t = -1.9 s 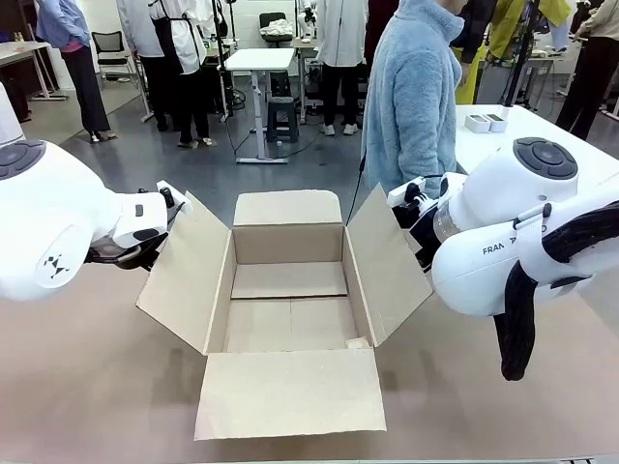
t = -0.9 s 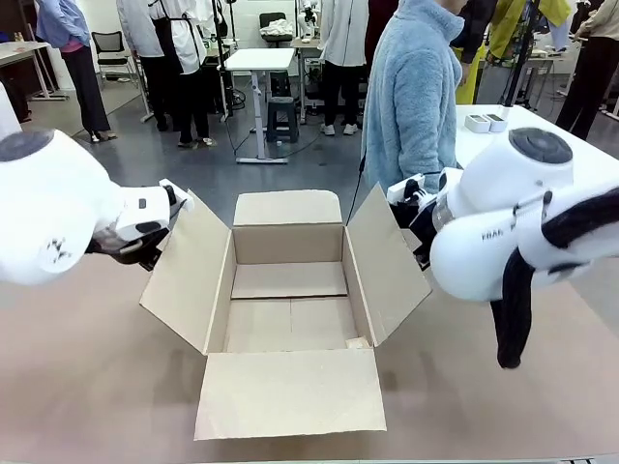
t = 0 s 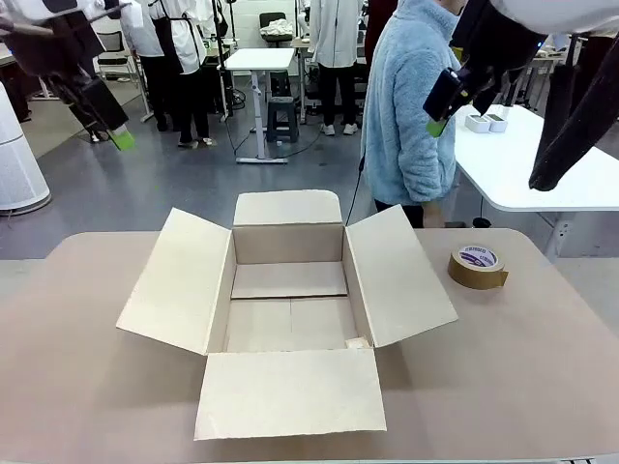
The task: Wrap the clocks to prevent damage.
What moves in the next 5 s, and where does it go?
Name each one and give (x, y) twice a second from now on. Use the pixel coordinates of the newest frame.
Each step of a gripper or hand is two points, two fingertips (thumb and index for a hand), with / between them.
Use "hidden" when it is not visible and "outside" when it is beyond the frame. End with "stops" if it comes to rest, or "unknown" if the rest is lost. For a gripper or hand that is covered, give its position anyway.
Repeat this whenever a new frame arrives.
small white clock: (494, 123) (494, 123) (494, 123) (494, 123) hidden hidden hidden (531, 150) stops
hand on the right: outside outside outside (491, 115)/(507, 113) (503, 122)/(520, 120) (515, 128)/(533, 127) (526, 135)/(544, 134) (531, 142)/(549, 140) outside outside outside
robot's left gripper: (127, 148)/(95, 127) (131, 162)/(100, 141) (132, 148)/(121, 127) (118, 152)/(121, 139) (94, 139)/(97, 130) (103, 142)/(104, 141) (95, 145)/(96, 142) (88, 147)/(88, 147) (89, 147)/(89, 147) (160, 153)/(160, 152) (183, 220)/(183, 220)
robot's right gripper: (478, 114)/(433, 134) (476, 125)/(433, 144) (465, 114)/(448, 121) (482, 147)/(469, 162) (491, 144)/(476, 160) (476, 155)/(475, 156) (482, 153)/(478, 159) (481, 161)/(481, 161) (480, 161)/(480, 161) (402, 164)/(402, 164) (385, 236)/(385, 236)

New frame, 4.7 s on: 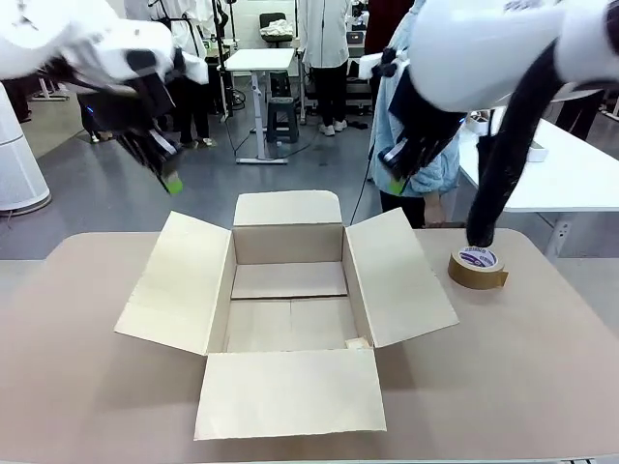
robot's left gripper: (175, 189)/(175, 189) (184, 215)/(184, 215) (183, 230)/(183, 230) (188, 266)/(188, 266) (180, 288)/(180, 288) (184, 299)/(184, 299) stops
robot's right gripper: (396, 191)/(395, 192) (386, 230)/(386, 230) (403, 244)/(403, 244) (410, 275)/(410, 276) (410, 293)/(410, 293) stops

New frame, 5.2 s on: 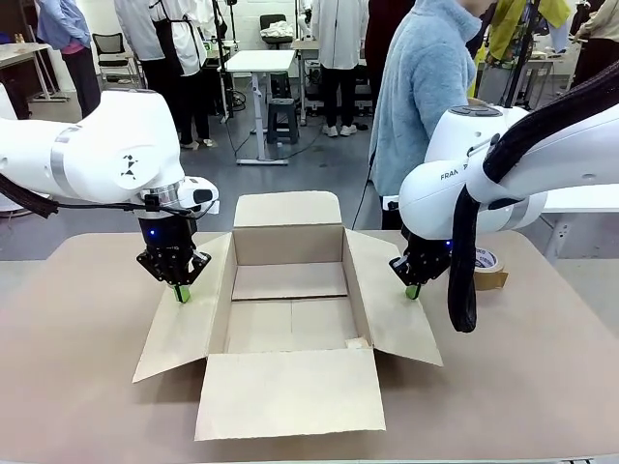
hand on the right: (481, 113)/(494, 111) outside outside outside outside outside (518, 109)/(530, 102) outside outside outside outside

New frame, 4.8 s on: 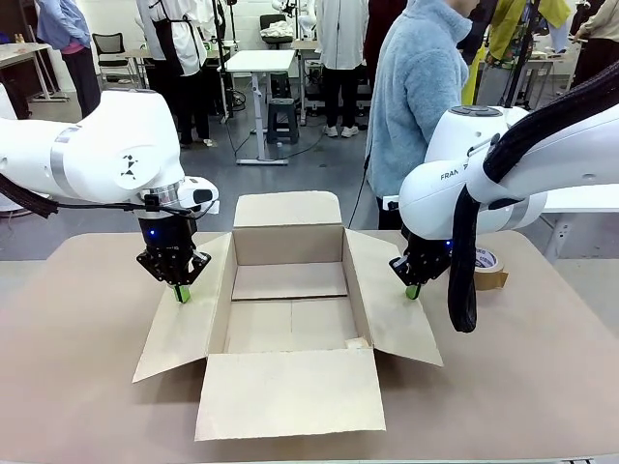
hand on the right: outside outside outside (525, 122)/(539, 116) outside outside outside outside (508, 123)/(518, 119) outside outside

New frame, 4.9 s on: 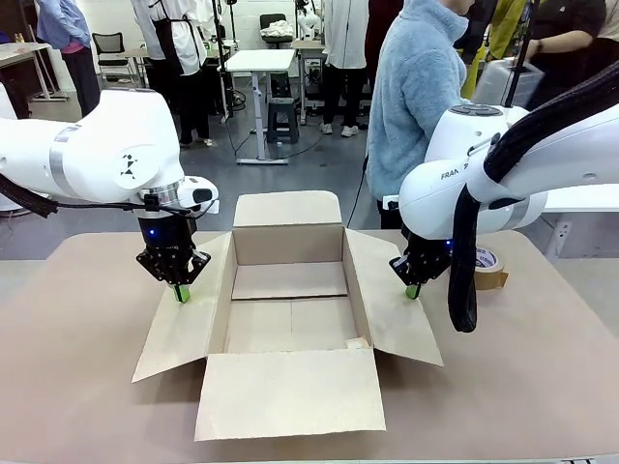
bubble-wrapped package: hidden hidden hidden hidden hidden hidden hidden hidden hidden (337, 162) (317, 146)
hand on the left: outside outside outside outside outside outside outside (447, 146)/(458, 153) (392, 145)/(393, 154) (335, 144)/(323, 158) (299, 132)/(283, 147)
hand on the right: outside outside outside outside outside outside outside (446, 141)/(462, 143) (407, 144)/(422, 150) (364, 147)/(377, 160) (350, 143)/(352, 159)

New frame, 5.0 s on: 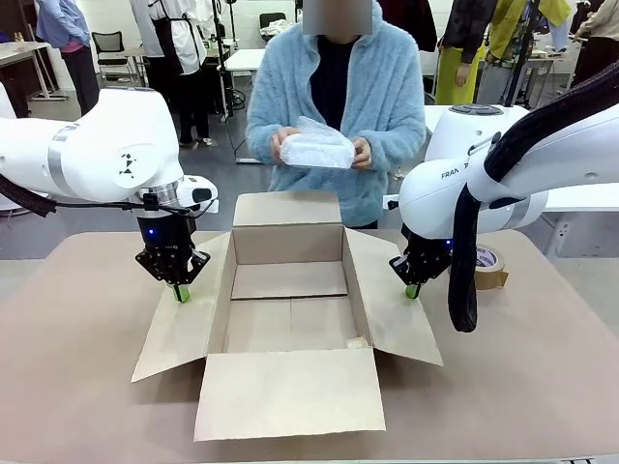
bubble-wrapped package: (317, 146) (292, 221) (285, 275) (287, 291) stops
hand on the left: (299, 132)/(283, 147) (275, 196)/(254, 217) (271, 252)/(246, 274) (263, 265)/(242, 283) (244, 252)/(232, 267) (225, 239)/(221, 250) (225, 239)/(221, 250) outside outside outside outside
hand on the right: (350, 143)/(352, 159) (316, 199)/(334, 219) (301, 247)/(327, 271) (312, 258)/(334, 280) (330, 248)/(343, 265) (348, 239)/(353, 250) (348, 239)/(353, 250) outside outside outside outside
robot's left gripper: (184, 298)/(184, 298) (184, 298)/(184, 298) (184, 298)/(184, 298) (184, 298)/(184, 298) (184, 298)/(184, 298) (184, 298)/(184, 298) (184, 298)/(184, 298) (142, 263)/(142, 263) (92, 249)/(92, 249) (93, 248)/(93, 248) (44, 251)/(44, 251)
robot's right gripper: (411, 295)/(411, 295) (411, 295)/(411, 295) (411, 295)/(411, 295) (411, 295)/(411, 295) (411, 295)/(411, 295) (411, 295)/(411, 295) (411, 295)/(411, 295) (445, 258)/(445, 259) (495, 249)/(495, 250) (495, 246)/(495, 246) (527, 247)/(528, 247)

